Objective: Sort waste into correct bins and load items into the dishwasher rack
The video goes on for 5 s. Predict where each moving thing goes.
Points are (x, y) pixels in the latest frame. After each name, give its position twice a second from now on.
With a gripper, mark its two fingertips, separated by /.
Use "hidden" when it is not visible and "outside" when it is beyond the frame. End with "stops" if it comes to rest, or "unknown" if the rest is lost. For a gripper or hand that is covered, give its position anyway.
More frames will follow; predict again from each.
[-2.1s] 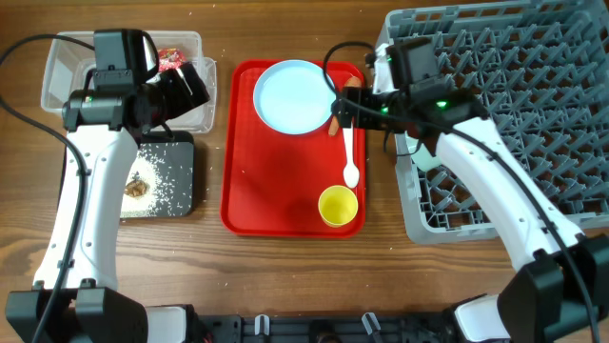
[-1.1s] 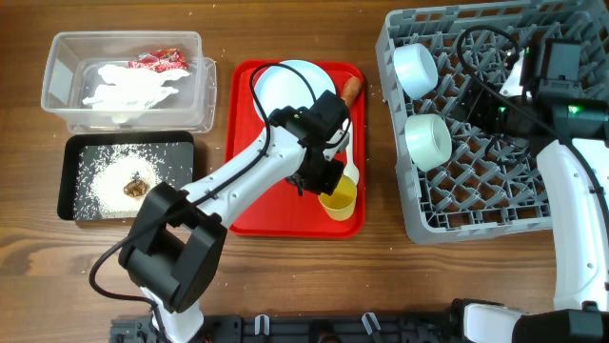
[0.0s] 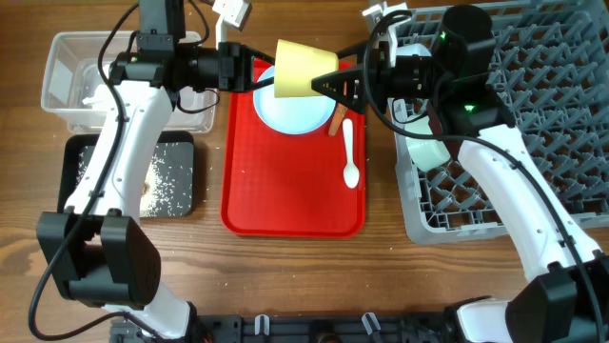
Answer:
yellow cup: (305, 69) (363, 100) (451, 148) (455, 194) (442, 210) stops
orange carrot: (345, 104) (345, 104) (345, 104) (345, 104) (345, 104) (345, 104) (346, 104) (292, 115) (179, 140) (76, 163) (104, 163)
robot's left gripper: (291, 72)/(291, 72) (291, 75)/(298, 71) (245, 88)/(280, 79) (238, 89)/(275, 80) (275, 80)/(321, 87) (336, 80)/(364, 105) (343, 87)/(360, 102) (348, 93)/(351, 96) (206, 63)/(211, 62) (82, 164)/(86, 160) (120, 170)/(131, 150)
robot's right gripper: (313, 83)/(317, 67) (397, 53)/(403, 51) (460, 137)/(490, 149) (448, 185)/(479, 198) (449, 132)/(495, 151) stops

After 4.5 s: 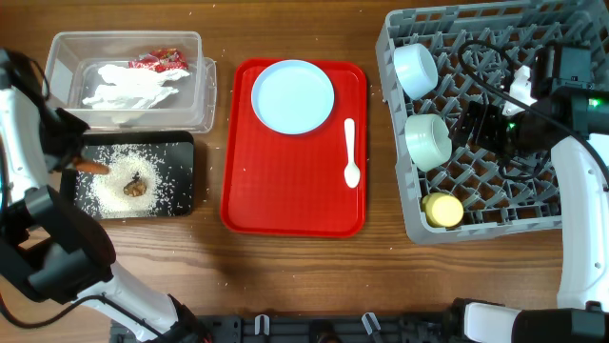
orange carrot: (74, 163) (102, 163) (130, 163) stops
light blue plate: (292, 97) (292, 97) (292, 97) (292, 97) (297, 93) (324, 69) hidden hidden (507, 85) stops
robot's left gripper: (76, 162)/(79, 158) (118, 174)/(128, 154) (188, 77)/(231, 70) (205, 96)/(248, 84) (179, 103)/(222, 84) stops
robot's right gripper: (451, 134)/(498, 152) (451, 136)/(498, 155) (451, 130)/(498, 148) (330, 63)/(361, 75) (318, 108)/(327, 113) (352, 102)/(353, 102) (585, 64)/(586, 64) (532, 76)/(557, 68) (405, 48)/(460, 47) (319, 163)/(357, 158) (332, 176)/(356, 173)

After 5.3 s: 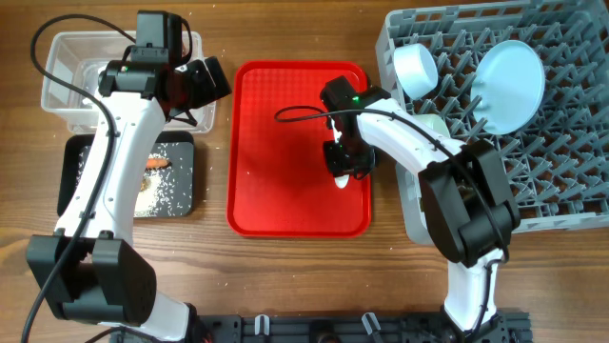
white plastic spoon: (345, 154) (347, 153) hidden hidden (485, 120) stops
robot's left gripper: (179, 103)/(222, 83) (179, 103)/(222, 83) (179, 103)/(222, 83) (179, 103)/(222, 83) (179, 103)/(222, 83) (179, 103)/(222, 83) (179, 103)/(222, 83) (179, 103)/(222, 83) (170, 93)/(215, 75) (152, 162)/(197, 150) (153, 186)/(198, 178)
robot's right gripper: (338, 175)/(349, 173) (345, 175)/(347, 175) (486, 106)/(488, 107) (482, 123)/(521, 130) (479, 106)/(536, 121) (480, 125)/(538, 133) (448, 173)/(494, 180) stops

